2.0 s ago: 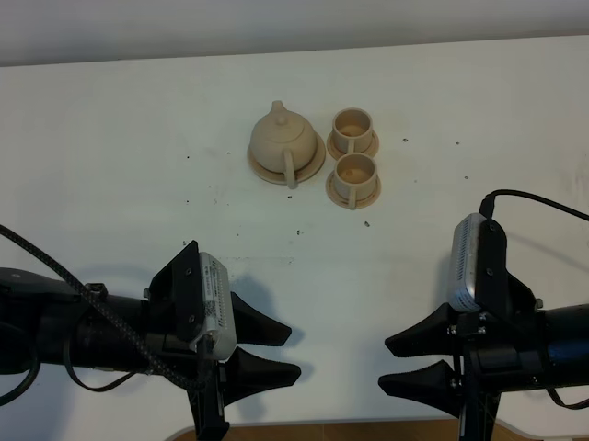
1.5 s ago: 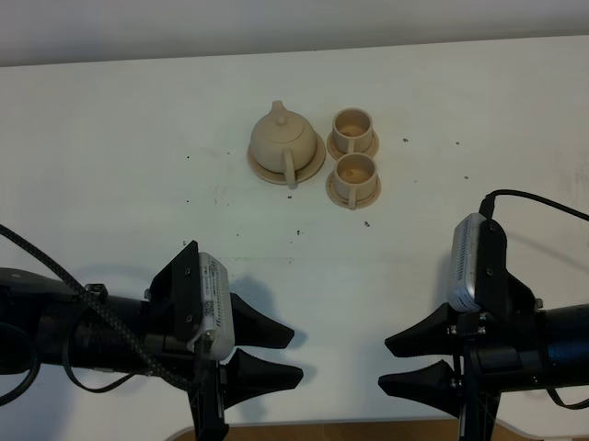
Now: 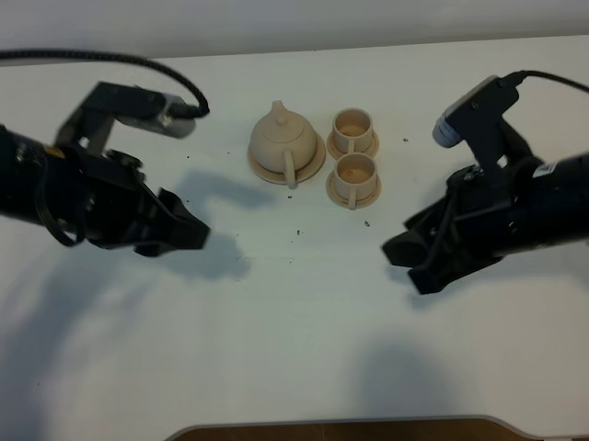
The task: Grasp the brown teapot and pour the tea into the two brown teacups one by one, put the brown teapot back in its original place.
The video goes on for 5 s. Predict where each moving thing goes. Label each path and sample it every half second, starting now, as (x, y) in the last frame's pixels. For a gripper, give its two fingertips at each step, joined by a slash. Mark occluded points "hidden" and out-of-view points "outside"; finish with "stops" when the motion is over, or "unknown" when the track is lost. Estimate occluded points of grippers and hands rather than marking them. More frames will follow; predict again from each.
left gripper: (208, 230)/(202, 244) (198, 160)/(197, 183) (222, 133)/(217, 164) (231, 118)/(225, 151) (233, 111)/(226, 143) (234, 108)/(227, 139) (233, 109)/(227, 138) (233, 108)/(227, 136) (233, 105)/(227, 132) (261, 130)/(293, 142) (265, 158)/(303, 161)
right gripper: (384, 248)/(411, 278) (491, 262)/(506, 281) outside outside outside outside outside outside outside outside outside

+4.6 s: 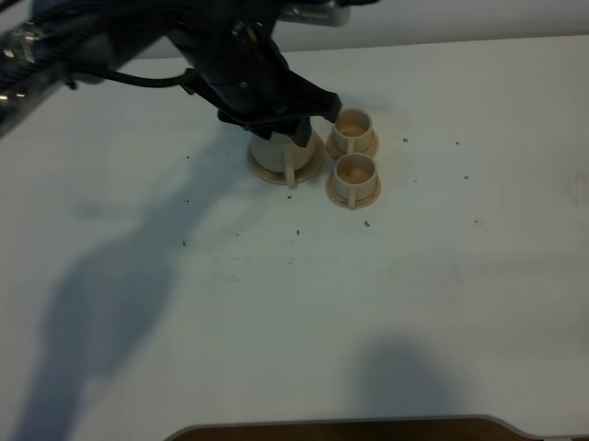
left gripper: (264, 137)/(303, 145) (266, 161)/(303, 163) (267, 164)/(302, 161) (264, 165)/(298, 163) (260, 171)/(295, 170) (266, 173)/(299, 171) (271, 175)/(301, 174) (276, 178)/(304, 176) (267, 181)/(297, 180) (255, 184)/(289, 184) (244, 188)/(281, 188)

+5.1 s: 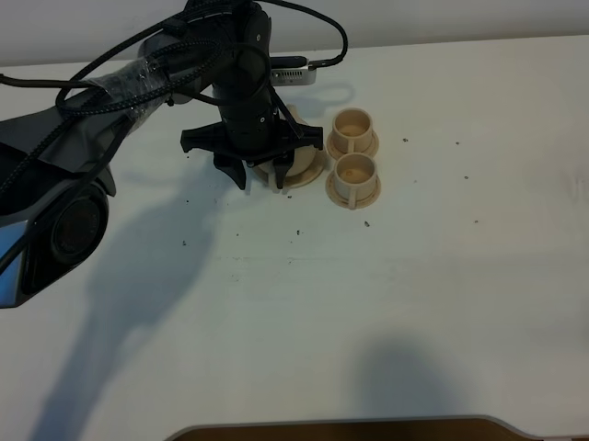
brown teapot: (284, 146) (284, 146) (284, 146) (284, 146) (284, 146) (284, 145) (284, 142) (284, 138) (282, 134) (284, 129) (283, 110)
left gripper: (242, 188)/(280, 188) (254, 175)/(291, 174) (254, 173)/(290, 174) (253, 174)/(288, 176) (252, 175)/(286, 176) (259, 174)/(284, 175) (266, 172)/(282, 172) (265, 168)/(280, 169) (260, 160)/(273, 162) (257, 152)/(269, 155) (248, 131)/(260, 136)

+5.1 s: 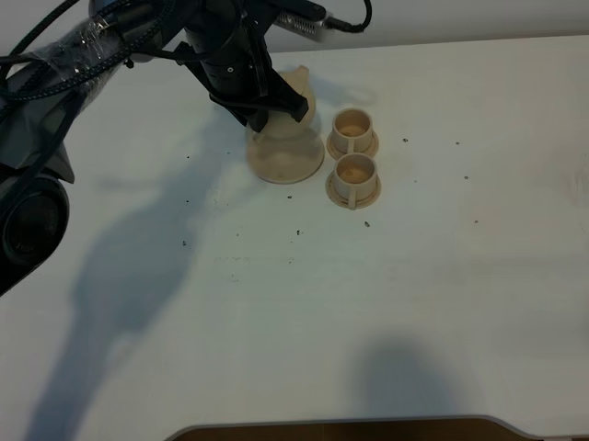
brown teapot: (283, 106) (279, 100) (268, 118) (279, 121) (291, 123) (291, 127) (297, 129) (306, 135) (300, 136) (298, 137) (304, 142)
left gripper: (246, 127)/(258, 131) (240, 121)/(252, 126) (226, 141)/(236, 147) (239, 133)/(246, 140) (252, 124)/(256, 133) (253, 120)/(255, 129) (261, 118)/(262, 128) (271, 124)/(270, 133) (266, 123)/(265, 133) (264, 124)/(262, 133) (271, 127)/(268, 136)

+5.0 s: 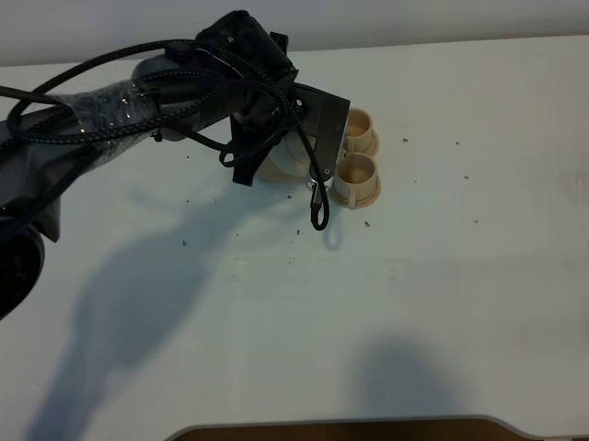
brown teapot: (305, 142) (306, 138) (308, 131) (311, 128) (312, 126) (313, 125) (315, 123) (316, 120) (318, 117) (321, 113) (321, 113)
left gripper: (271, 128)/(269, 137) (273, 122)/(271, 132) (277, 115)/(273, 123) (280, 110)/(277, 119) (283, 107)/(278, 116) (284, 105)/(280, 113) (287, 102)/(282, 110) (289, 100)/(284, 107) (292, 96)/(286, 103) (296, 91)/(290, 98) (296, 91)/(290, 97)

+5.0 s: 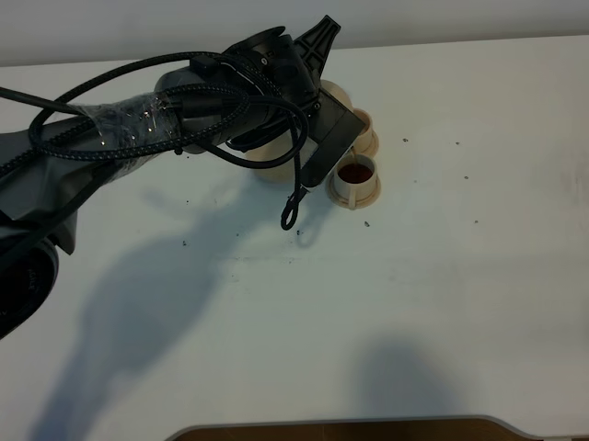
brown teapot: (321, 113) (316, 124) (313, 131) (303, 135) (297, 157) (298, 192) (304, 145) (305, 98) (300, 87) (310, 89) (312, 85)
left gripper: (296, 91)/(290, 97) (290, 103)/(284, 111) (285, 112)/(280, 120) (270, 122)/(267, 131) (259, 154)/(261, 163) (256, 198)/(262, 206) (261, 152)/(268, 160) (266, 102)/(271, 111) (265, 86)/(268, 96) (274, 81)/(275, 91) (277, 74)/(276, 83)

